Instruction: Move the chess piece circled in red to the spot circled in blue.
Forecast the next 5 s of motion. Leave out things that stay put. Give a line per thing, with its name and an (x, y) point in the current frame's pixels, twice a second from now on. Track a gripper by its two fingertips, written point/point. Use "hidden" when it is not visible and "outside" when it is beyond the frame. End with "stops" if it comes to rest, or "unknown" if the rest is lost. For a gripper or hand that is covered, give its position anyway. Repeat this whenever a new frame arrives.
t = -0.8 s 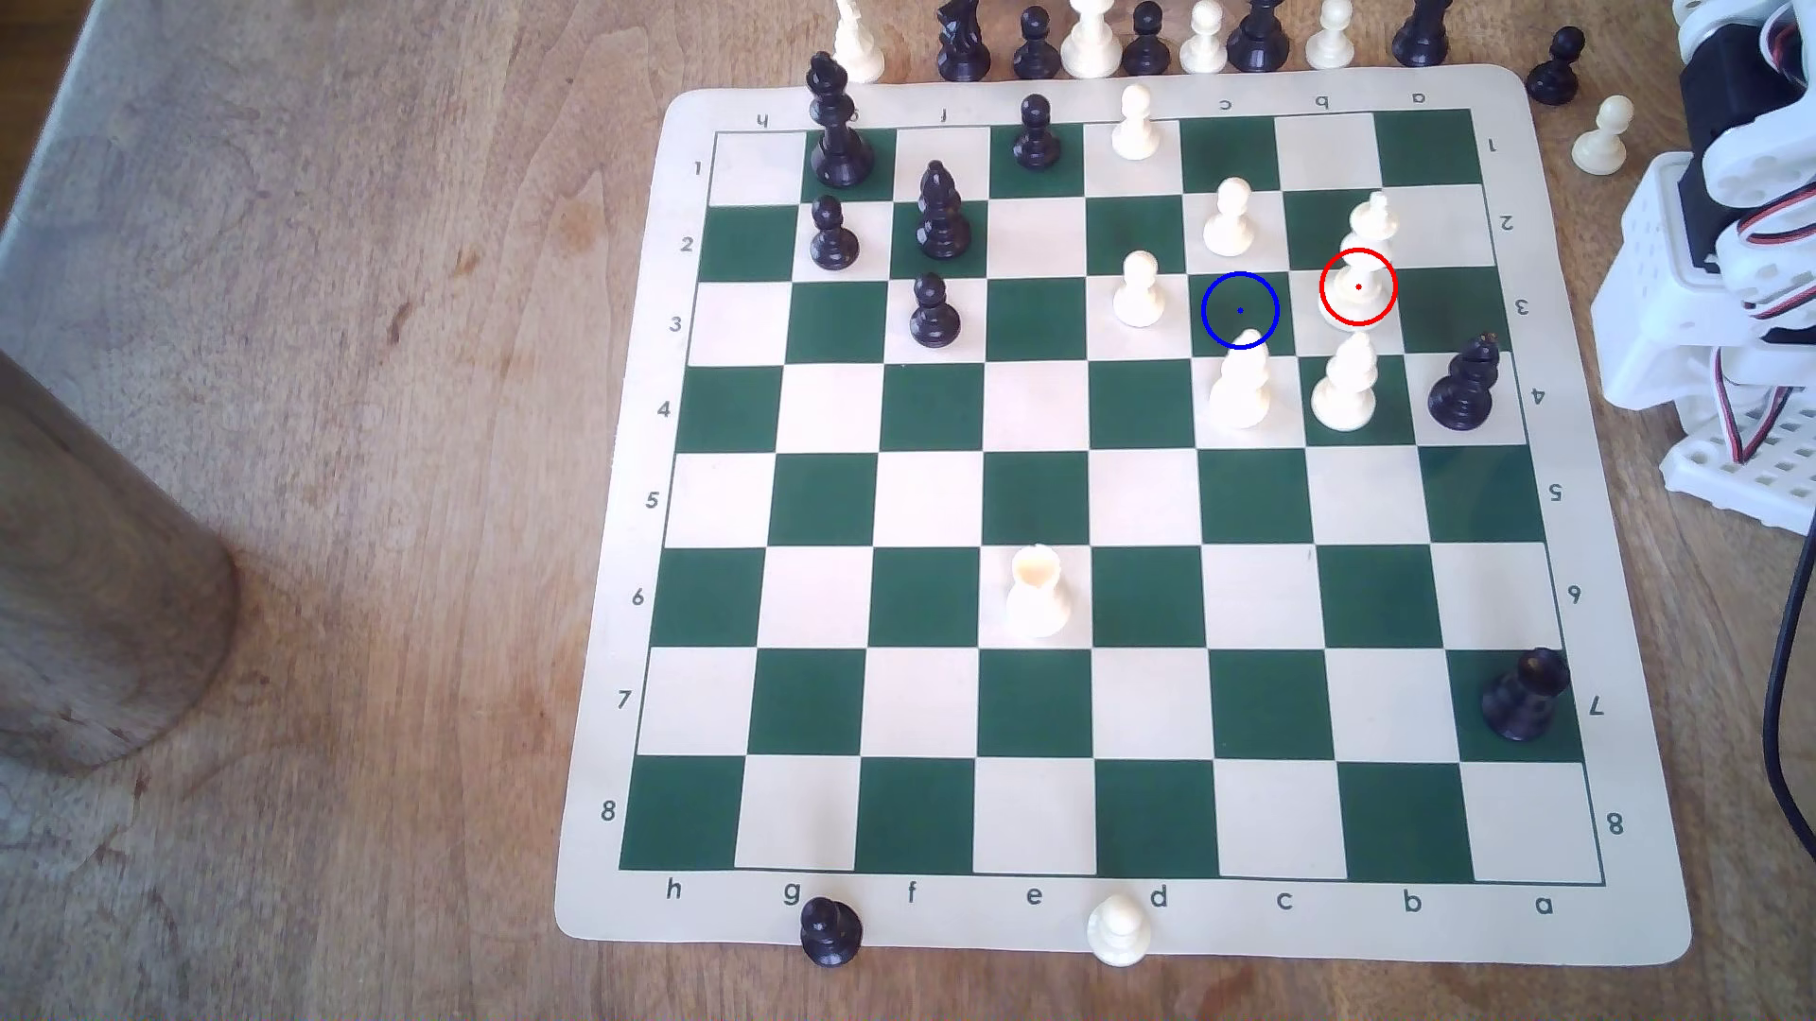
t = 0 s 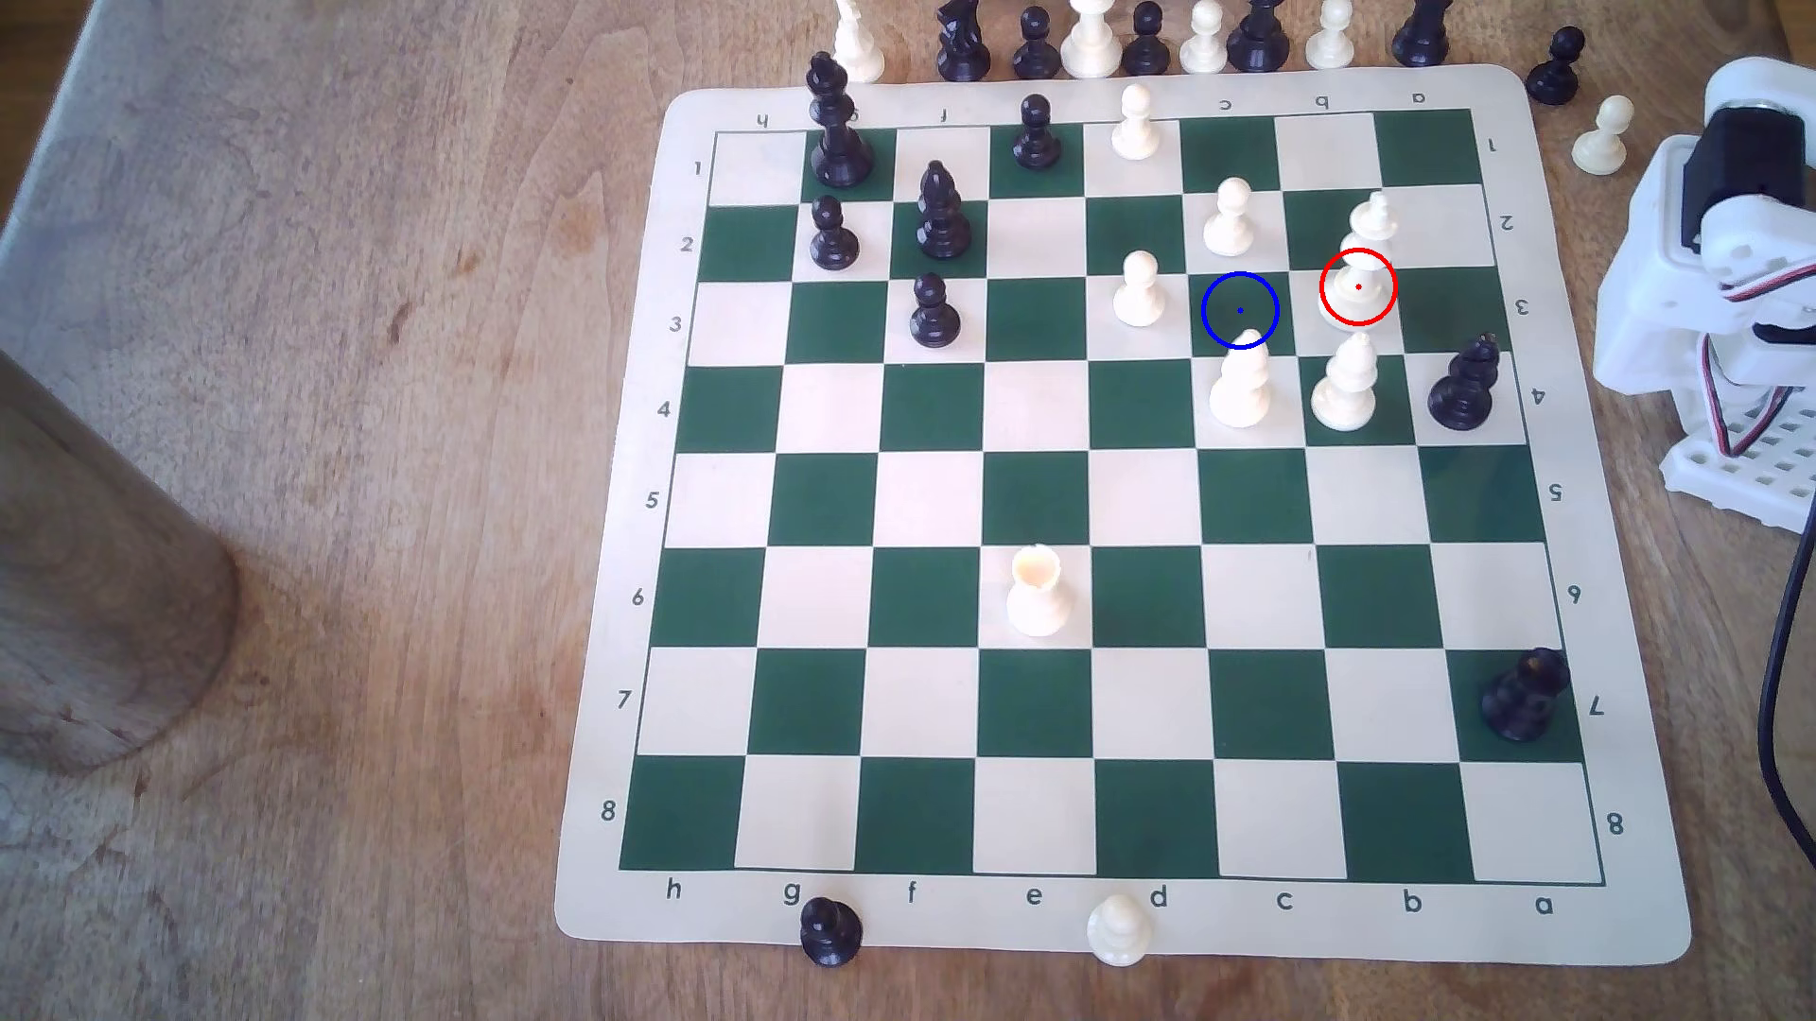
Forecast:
white chess king: (1365, 258) (1365, 258) (1365, 258) (1365, 258) (1365, 258) (1365, 258) (1365, 258) (1362, 260) (1359, 261) (1312, 225) (1274, 196)
gripper: outside outside outside (1433, 117)/(1400, 167) (1418, 174)/(1388, 224) (1397, 197)/(1371, 241) (1357, 210)/(1334, 253) (1349, 218)/(1330, 256) (1345, 215)/(1335, 233) (1367, 108)/(1356, 126) (1249, 143)/(1238, 161)

